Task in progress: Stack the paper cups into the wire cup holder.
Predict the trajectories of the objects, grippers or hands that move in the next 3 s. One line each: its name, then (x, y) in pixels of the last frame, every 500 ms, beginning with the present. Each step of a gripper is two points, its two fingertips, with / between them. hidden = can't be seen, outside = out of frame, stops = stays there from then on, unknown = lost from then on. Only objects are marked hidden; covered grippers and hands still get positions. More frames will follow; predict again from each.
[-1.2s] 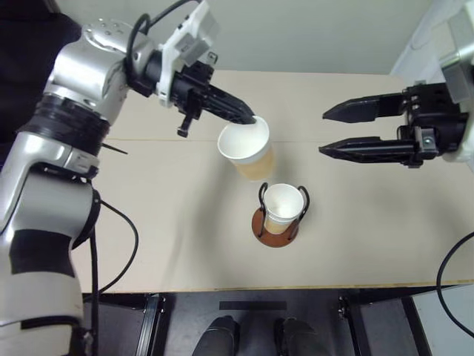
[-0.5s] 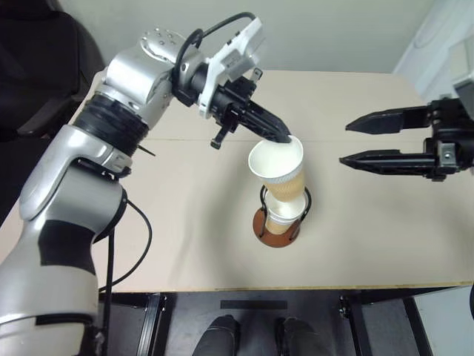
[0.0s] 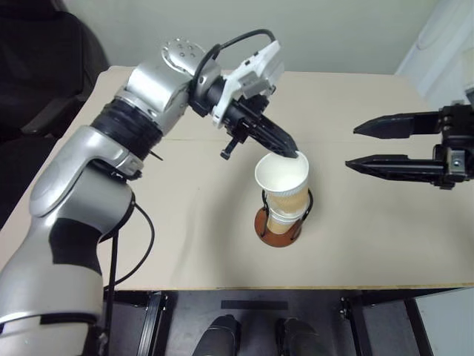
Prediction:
paper cup with brown sleeve: (283, 181) (286, 180) (283, 182) (285, 189) (282, 193) (283, 202) (282, 202)
left gripper: (297, 151)/(298, 156) (301, 151)/(301, 157) (298, 154)/(298, 159) (300, 163)/(299, 169) (300, 161)/(296, 173) (304, 133)/(289, 168) (241, 105)/(240, 134)
right gripper: (353, 131)/(345, 163) (353, 139)/(344, 170) (356, 142)/(347, 173) (356, 142)/(347, 173) (359, 141)/(349, 172) (358, 140)/(348, 170) (354, 139)/(345, 162)

